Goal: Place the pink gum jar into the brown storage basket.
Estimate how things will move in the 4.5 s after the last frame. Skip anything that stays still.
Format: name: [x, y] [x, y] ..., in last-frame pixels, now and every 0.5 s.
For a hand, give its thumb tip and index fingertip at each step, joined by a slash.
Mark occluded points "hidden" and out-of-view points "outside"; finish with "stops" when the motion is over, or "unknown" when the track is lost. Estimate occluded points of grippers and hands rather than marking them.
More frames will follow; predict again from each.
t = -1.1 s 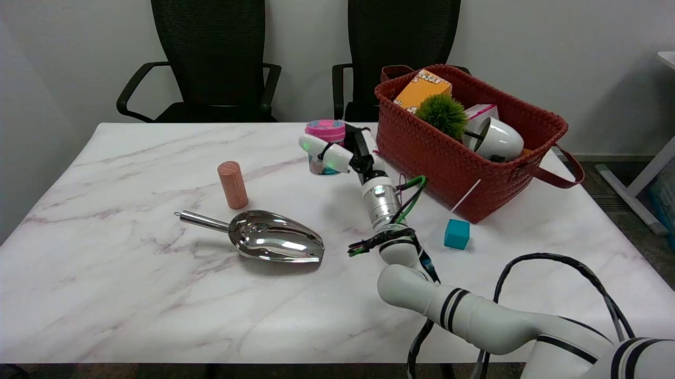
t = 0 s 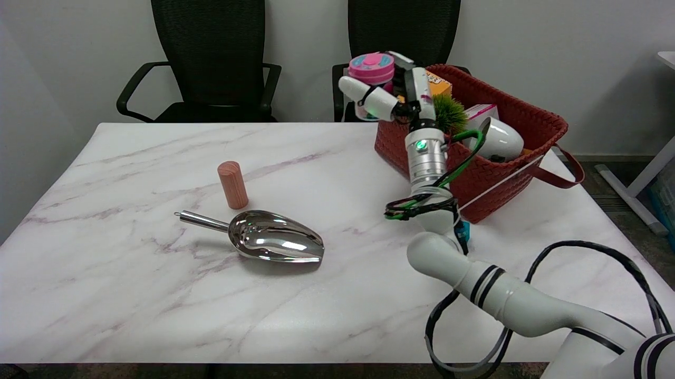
pink gum jar: [372, 86] [429, 60] [488, 48] [521, 54] [518, 78] [516, 102] [517, 116] [520, 123] stops
white robot hand: [342, 81]/[373, 65] [395, 55]/[429, 38] [451, 45]/[486, 24] [482, 54]/[515, 31] [480, 79]/[512, 58] [478, 105]/[509, 85] [477, 107]/[528, 74] [478, 95]/[563, 38] [469, 76]/[543, 30] [461, 57]/[522, 22]

